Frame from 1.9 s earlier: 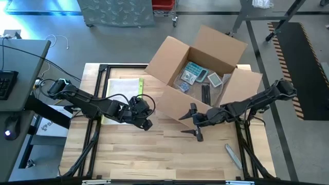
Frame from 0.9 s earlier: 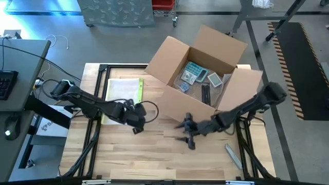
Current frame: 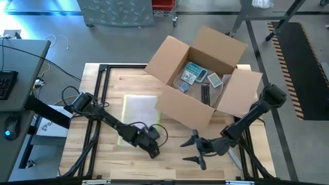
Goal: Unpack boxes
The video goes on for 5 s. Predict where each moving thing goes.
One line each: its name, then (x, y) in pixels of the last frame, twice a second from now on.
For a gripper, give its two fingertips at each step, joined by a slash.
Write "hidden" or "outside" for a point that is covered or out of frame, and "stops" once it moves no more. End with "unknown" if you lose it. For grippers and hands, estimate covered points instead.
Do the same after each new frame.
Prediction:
open cardboard box: (203, 78) (203, 78) (197, 77) stops
white zip pouch with yellow-green trim: (140, 120) (145, 127) (139, 135) (142, 132) (141, 132) (140, 131) (141, 131) (151, 139) (153, 145) (153, 141) (152, 141)
teal patterned card box: (189, 77) (189, 77) (182, 74) stops
white-edged green card box: (214, 80) (214, 80) (208, 79) stops
teal calculator: (196, 72) (196, 72) (191, 69) stops
bundle of black pens: (206, 95) (206, 95) (198, 93) stops
small pack of blue clips: (184, 87) (184, 87) (177, 83) stops
robot's left gripper: (157, 144)/(157, 144) (138, 141)/(138, 141) (127, 148)/(127, 148) (148, 159)/(148, 159) (149, 163)/(149, 163) (145, 149)/(145, 152) (146, 150)/(146, 151) (157, 162)/(157, 168) (160, 159)/(160, 165) (157, 156)/(158, 161) (155, 156)/(155, 156)
robot's right gripper: (182, 159)/(180, 147) (181, 163)/(180, 152) (155, 160)/(155, 151) (167, 138)/(169, 128) (166, 168)/(162, 159) (158, 153)/(155, 147) (160, 146)/(160, 146) (165, 161)/(165, 161) (166, 160)/(166, 160) (166, 154)/(166, 154) (168, 156)/(168, 156)

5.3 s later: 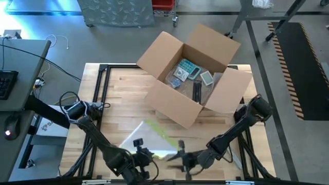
white zip pouch with yellow-green trim: (150, 141) (151, 141) (151, 141) (154, 140) (157, 139) (158, 139) (159, 138) (164, 138) (167, 135) (166, 128) (166, 126)
robot's left gripper: (154, 154)/(154, 155) (156, 156)/(156, 157) (147, 158)/(148, 161) (149, 157)/(150, 162) (157, 149)/(159, 153) (153, 154)/(153, 154) (143, 146)/(143, 146) (117, 143)/(117, 143) (113, 155)/(113, 155) (118, 158)/(121, 161) (147, 156)/(148, 161)
robot's right gripper: (167, 166)/(167, 162) (163, 160)/(162, 153) (164, 152)/(164, 152) (161, 154)/(161, 154) (157, 154)/(157, 154) (161, 153)/(161, 153) (162, 154)/(162, 154) (180, 152)/(180, 152) (171, 146)/(171, 146) (176, 139)/(176, 135) (181, 162)/(180, 155)

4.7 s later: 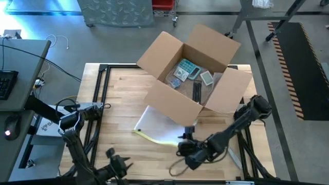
white zip pouch with yellow-green trim: (166, 125) (166, 127) (167, 129) (153, 131) (148, 140) (148, 140) (145, 137) (144, 133) (145, 131) (146, 129) (149, 124)
robot's left gripper: (131, 158)/(133, 162) (156, 157)/(156, 161) (145, 135)/(144, 138) (138, 149)/(138, 149) (146, 156)/(146, 156) (146, 160)/(146, 160) (147, 137)/(149, 143) (143, 129)/(147, 135) (137, 132)/(140, 135) (133, 136)/(133, 136) (133, 128)/(133, 128)
robot's right gripper: (178, 145)/(178, 138) (178, 164)/(177, 157) (176, 169)/(175, 162) (180, 171)/(179, 164) (168, 165)/(167, 159) (159, 145)/(159, 141) (149, 131)/(149, 131) (151, 127)/(151, 127) (154, 129)/(154, 129) (156, 129)/(154, 124) (180, 79)/(182, 73)

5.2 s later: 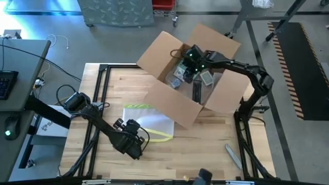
white zip pouch with yellow-green trim: (149, 123) (150, 123) (150, 123) (150, 123) (151, 127) (150, 133) (155, 138) (156, 139) (154, 137) (152, 132) (150, 132)
teal patterned card box: (181, 73) (181, 73) (180, 73) (181, 68) (169, 96) (157, 136) (158, 148) (157, 153) (157, 148) (158, 135) (157, 132)
robot's left gripper: (133, 127)/(133, 127) (137, 127)/(137, 127) (137, 127)/(137, 127) (137, 128)/(137, 128) (139, 131)/(139, 131) (140, 138)/(140, 138) (143, 137)/(143, 137) (143, 135)/(143, 135) (141, 134)/(141, 134) stops
robot's right gripper: (183, 76)/(186, 71) (183, 78)/(188, 72) (180, 80)/(184, 76) (183, 73)/(184, 72) (173, 100)/(173, 98) (160, 136)/(160, 134) (162, 148)/(161, 145) (160, 155)/(159, 152) (159, 143)/(159, 140) (163, 134)/(163, 132) (163, 139)/(163, 129)

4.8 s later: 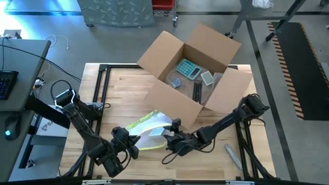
white zip pouch with yellow-green trim: (151, 131) (148, 132) (144, 134) (146, 134) (148, 134) (149, 138) (149, 146) (145, 137) (142, 129) (142, 123) (143, 121)
teal patterned card box: (158, 132) (156, 133) (154, 133) (153, 132) (152, 132) (153, 135) (156, 141) (155, 129) (154, 117) (152, 111) (152, 110)
robot's left gripper: (140, 136)/(140, 136) (140, 135)/(140, 135) (140, 135)/(140, 135) (139, 138)/(139, 138) (140, 142)/(140, 142) (135, 126)/(135, 126) (137, 136)/(137, 136) (139, 142)/(139, 142) (141, 137)/(141, 137) (142, 131)/(142, 131) (143, 124)/(143, 124)
robot's right gripper: (164, 135)/(164, 127) (168, 157)/(163, 149) (166, 155)/(162, 149) (168, 136)/(165, 130) (163, 132)/(163, 132) (167, 135)/(167, 135) (164, 150)/(164, 150) (158, 143)/(158, 143) (167, 142)/(165, 137) (183, 86)/(184, 78) (196, 79)/(200, 71)

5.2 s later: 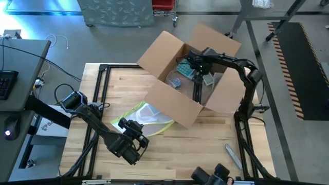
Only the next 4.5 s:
open cardboard box: (195, 76) (193, 77) (190, 79) (187, 81) (184, 82) (183, 83) (184, 83) (185, 82) (185, 82) (187, 84)
white-edged green card box: (207, 78) (206, 81) (204, 83) (201, 86) (198, 88) (197, 87) (198, 85) (200, 82) (197, 80) (191, 77)
teal calculator: (189, 69) (187, 71) (185, 72) (182, 74) (179, 76) (177, 76) (177, 77) (178, 77) (178, 77) (180, 79)
bundle of black pens: (197, 92) (194, 94) (192, 96) (189, 98) (186, 101) (186, 101) (189, 99) (193, 97) stops
small pack of blue clips: (176, 83) (174, 84) (172, 85) (169, 87) (166, 88) (165, 90) (167, 91) (170, 92) (172, 94) (177, 96)
robot's left gripper: (143, 124)/(143, 124) (144, 126)/(144, 126) (141, 121)/(141, 121) (140, 121)/(140, 121) (136, 123)/(136, 123) stops
robot's right gripper: (200, 80)/(205, 73) (192, 87)/(196, 82) (200, 81)/(205, 75) (192, 92)/(196, 86) (194, 91)/(199, 84) (195, 94)/(201, 87) (191, 87)/(198, 81) (193, 90)/(199, 82) (196, 85)/(200, 79) (197, 78)/(198, 77)

